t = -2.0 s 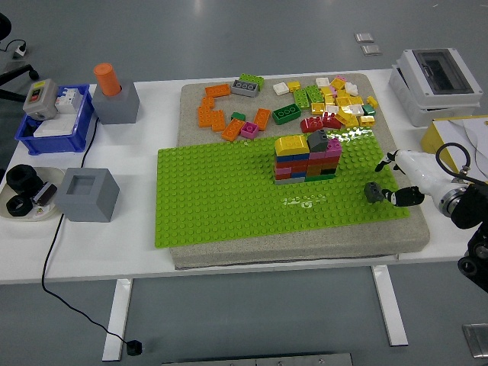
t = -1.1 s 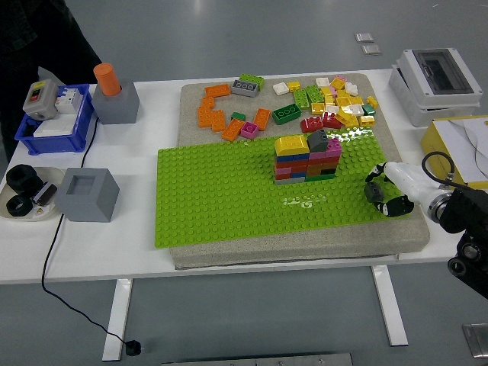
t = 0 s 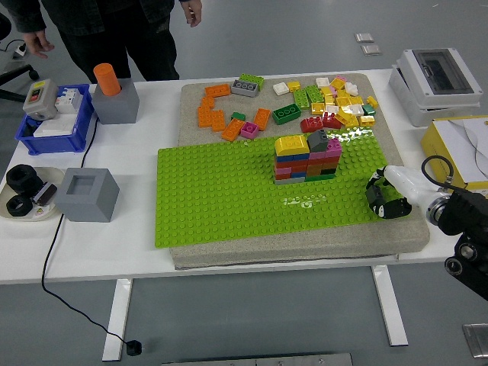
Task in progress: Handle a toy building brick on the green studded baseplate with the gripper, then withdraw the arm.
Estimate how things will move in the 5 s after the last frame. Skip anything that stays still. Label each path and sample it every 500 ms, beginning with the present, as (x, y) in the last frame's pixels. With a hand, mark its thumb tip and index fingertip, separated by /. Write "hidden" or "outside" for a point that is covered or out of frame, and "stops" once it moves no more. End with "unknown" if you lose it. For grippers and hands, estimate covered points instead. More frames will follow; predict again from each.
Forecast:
dark gray toy brick: (374, 197) (377, 190) (377, 154) (355, 136) (339, 135) (335, 139) stops
white and black robot hand: (373, 207)/(367, 188) (374, 200)/(369, 180) (375, 165)/(370, 144) (353, 147)/(347, 126) (337, 146)/(332, 126) (332, 149)/(327, 129) (330, 151)/(326, 130) stops
human hand on the left: (53, 47)/(47, 57) (67, 17)/(65, 24) (62, 26)/(57, 35) (58, 30)/(51, 39) stops
human hand on the right: (188, 22)/(192, 27) (184, 29)/(187, 34) (175, 27)/(179, 32) (170, 25)/(175, 31) (166, 26)/(170, 32) stops

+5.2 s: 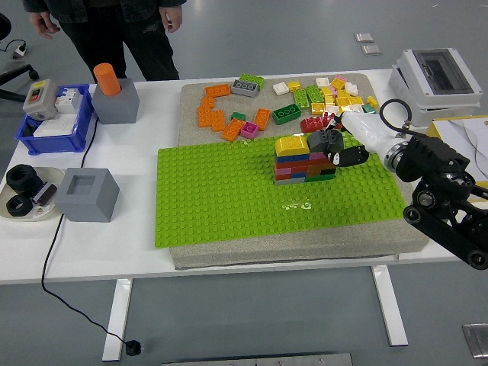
white and black robot hand: (327, 153)/(326, 130) (327, 154)/(327, 131) (330, 153)/(328, 128) (330, 153)/(330, 127) (330, 157)/(329, 127) (332, 155)/(331, 116) (332, 150)/(337, 108) (321, 161)/(331, 124) (320, 164)/(331, 130) stops
human hand on the left: (59, 29)/(53, 38) (59, 29)/(53, 38) (60, 29)/(53, 38) (50, 27)/(44, 36) (27, 30)/(24, 37) outside outside outside outside outside outside
human hand on the right: (165, 27)/(171, 32) (165, 28)/(171, 33) (166, 28)/(171, 33) (162, 30)/(168, 35) (112, 42)/(119, 47) (47, 57)/(56, 62) outside outside outside outside outside

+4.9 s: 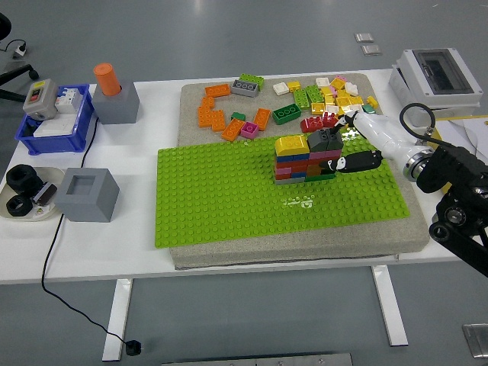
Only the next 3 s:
white and black robot hand: (319, 165)/(331, 132) (319, 165)/(330, 133) (319, 166)/(330, 133) (320, 165)/(331, 133) (323, 155)/(336, 126) (339, 131)/(353, 105) (380, 108)/(393, 94)

